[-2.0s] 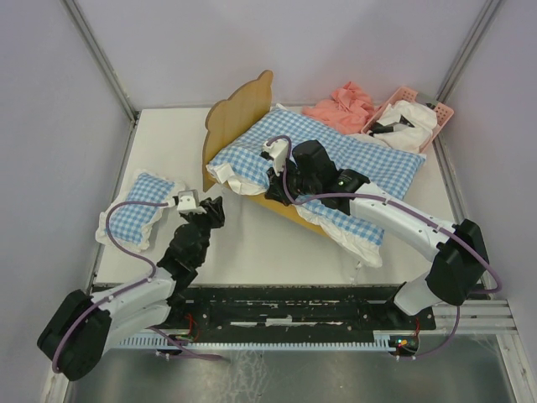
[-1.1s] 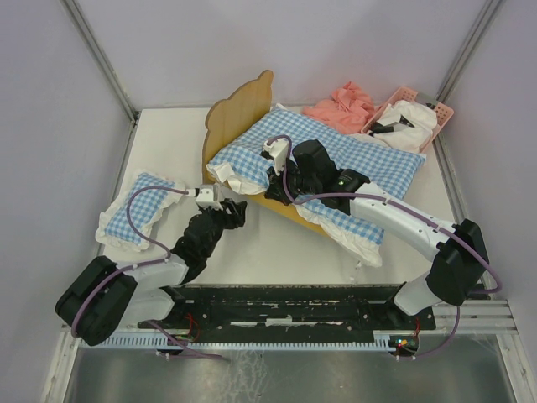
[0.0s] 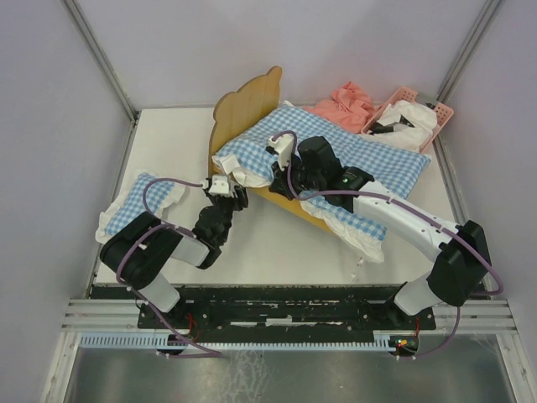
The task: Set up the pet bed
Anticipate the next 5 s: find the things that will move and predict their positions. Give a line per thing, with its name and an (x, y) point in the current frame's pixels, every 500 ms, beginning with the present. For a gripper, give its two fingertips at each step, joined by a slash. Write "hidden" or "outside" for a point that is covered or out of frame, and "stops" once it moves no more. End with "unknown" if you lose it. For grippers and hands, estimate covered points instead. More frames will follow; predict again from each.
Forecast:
wooden pet bed frame: (300, 164) (302, 164) (305, 164) (307, 167) (310, 172) (312, 178) (307, 176) (309, 175) stops
blue gingham mattress: (323, 174) (324, 174) (327, 174) (330, 177) (333, 182) (331, 186) (323, 182) (324, 179) stops
robot's left gripper: (227, 179)/(245, 180) (238, 176)/(238, 176) (231, 189)/(231, 189) (213, 192)/(223, 191) (204, 150)/(226, 148) (231, 150)/(232, 150) (220, 155)/(221, 155) (223, 149)/(223, 149) (224, 145)/(225, 145) stops
robot's right gripper: (270, 187)/(270, 187) (271, 187)/(271, 187) (274, 193)/(274, 193) (285, 199)/(285, 199) (288, 210)/(288, 210) (292, 220)/(292, 220) (282, 215)/(285, 203) (295, 193)/(311, 182) (267, 228)/(278, 214) (246, 238)/(254, 226) (249, 222)/(257, 214)

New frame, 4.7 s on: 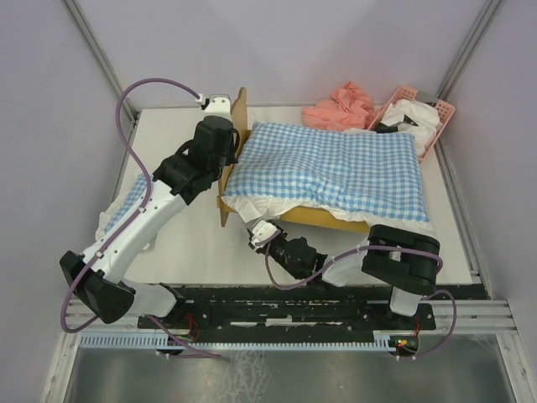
robot's left gripper: (224, 144)/(225, 144) (224, 144)/(225, 144) (225, 144)/(225, 144) (224, 146)/(225, 146) (224, 146)/(225, 146) (223, 146)/(224, 146) (222, 146)/(223, 146) (222, 149)/(223, 149) (222, 150)/(223, 150) (222, 154)/(223, 153) (224, 157)/(225, 157)
robot's right gripper: (248, 227)/(256, 218) (247, 223)/(256, 214) (243, 216)/(247, 212) (252, 215)/(252, 215) (253, 220)/(257, 217) (243, 222)/(253, 214) (248, 211)/(249, 211) (256, 215)/(256, 215) (259, 220)/(259, 220) (261, 227)/(261, 227) (256, 233)/(256, 233)

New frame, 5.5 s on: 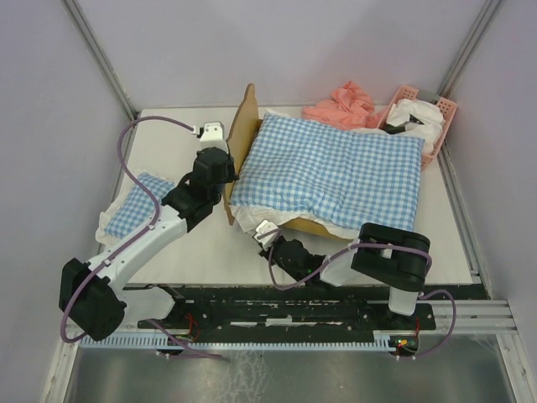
wooden pet bed frame: (312, 174) (311, 174) (309, 173) (308, 173) (309, 174) (311, 175) (301, 173) (280, 167) stops
blue gingham mattress: (325, 177) (325, 178) (325, 179) (326, 180) (327, 180) (327, 180) (314, 176) (293, 167) stops
robot's left gripper: (229, 161)/(230, 160) (217, 185)/(230, 180) (211, 203)/(223, 200) (228, 225)/(235, 224) (219, 196)/(230, 194) (217, 155)/(231, 154) (212, 177)/(212, 177) (188, 178)/(199, 175) (187, 204)/(200, 198) (222, 240)/(231, 235) (229, 247)/(237, 242)
robot's right gripper: (259, 239)/(259, 239) (264, 243)/(264, 243) (267, 237)/(267, 237) (282, 231)/(282, 231) (289, 231)/(289, 231) (289, 231)/(289, 231) (279, 239)/(279, 239) (274, 221)/(274, 221) (262, 243)/(262, 243) (251, 247)/(251, 247) (244, 256)/(244, 256)

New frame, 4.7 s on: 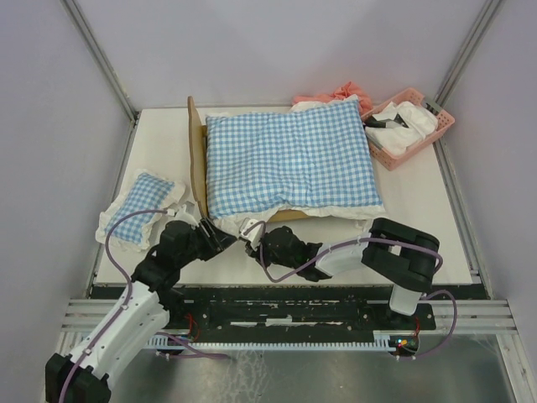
robot's left gripper: (226, 243)/(235, 238) (230, 247)/(238, 242) (232, 247)/(239, 242) (233, 245)/(240, 239) (233, 244)/(233, 244) (228, 244)/(228, 244) (227, 243)/(227, 243) stops
robot's right gripper: (246, 251)/(246, 251) (241, 255)/(241, 255) (236, 255)/(236, 255) (234, 255)/(234, 255) (238, 256)/(242, 248) (240, 239)/(245, 228) (245, 235)/(257, 231) (242, 232)/(256, 235) (239, 234)/(251, 237) (245, 237)/(245, 237) (249, 235)/(249, 235)

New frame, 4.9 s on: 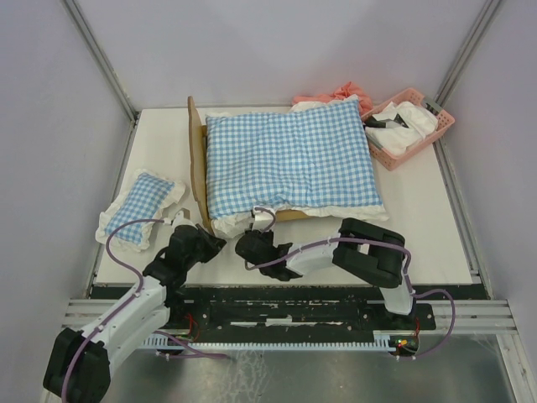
robot's left gripper: (224, 241)/(224, 241) (226, 243)/(226, 243) (224, 253)/(227, 251) (218, 240)/(227, 234) (212, 233)/(218, 228) (216, 234)/(220, 231) (223, 239)/(228, 234) (218, 242)/(221, 239) (219, 233)/(223, 230) (220, 231)/(224, 228) (222, 229)/(226, 227)
robot's right gripper: (252, 235)/(252, 235) (241, 227)/(241, 227) (236, 232)/(236, 232) (234, 233)/(234, 233) (237, 233)/(237, 233) (237, 231)/(237, 231) (235, 237)/(235, 237) (233, 222)/(233, 222) stops

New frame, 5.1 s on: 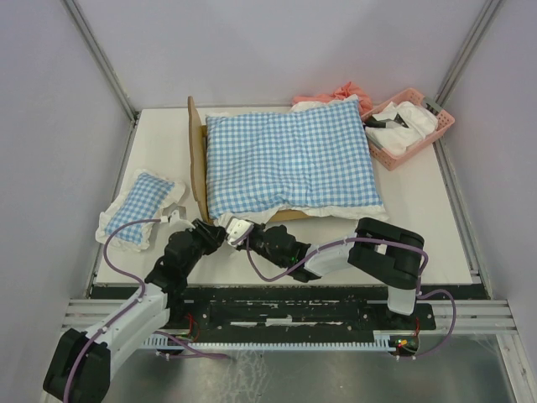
robot's right gripper: (230, 222)/(230, 222) (229, 222)/(229, 222) (230, 225)/(230, 225) (232, 225)/(232, 225) (232, 226)/(232, 226) (231, 226)/(231, 226) (230, 226)/(230, 226) (225, 223)/(225, 223) (223, 226)/(223, 226) (219, 226)/(219, 226) (219, 226)/(219, 226)

